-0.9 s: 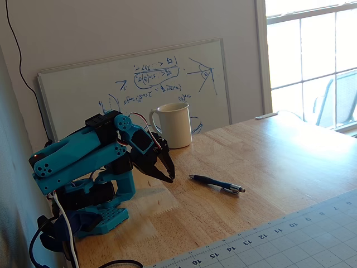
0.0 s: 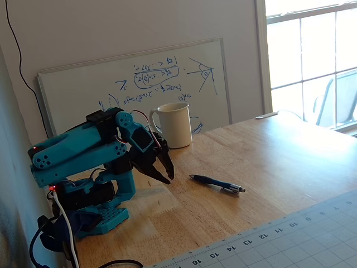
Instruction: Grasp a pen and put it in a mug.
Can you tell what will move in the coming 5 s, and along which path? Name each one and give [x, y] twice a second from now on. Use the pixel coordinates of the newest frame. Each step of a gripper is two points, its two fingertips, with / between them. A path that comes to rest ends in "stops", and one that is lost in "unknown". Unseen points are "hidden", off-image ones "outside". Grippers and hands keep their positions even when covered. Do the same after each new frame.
blue pen: [218, 184] [218, 184] [218, 184] [218, 184] [216, 185] [214, 186] [216, 179] [226, 135] [203, 94] [174, 64] [169, 87]
black robot gripper: [170, 183]/[172, 179] [180, 151]/[184, 147] [200, 157]/[219, 146] [198, 174]/[220, 166] [197, 182]/[216, 176] [197, 183]/[210, 181] [201, 176]/[208, 176] [214, 134]/[219, 130] [202, 87]/[204, 80] [174, 59]/[177, 56] [169, 79]/[173, 77]

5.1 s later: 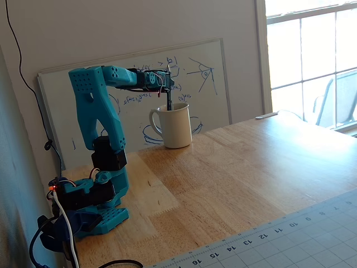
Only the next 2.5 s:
blue pen: [170, 94] [175, 117] stops
black robot gripper: [169, 85]/[173, 83] [171, 102]/[184, 100] [170, 128]/[186, 121] [165, 147]/[173, 140] [168, 166]/[170, 162] [172, 176]/[174, 172]

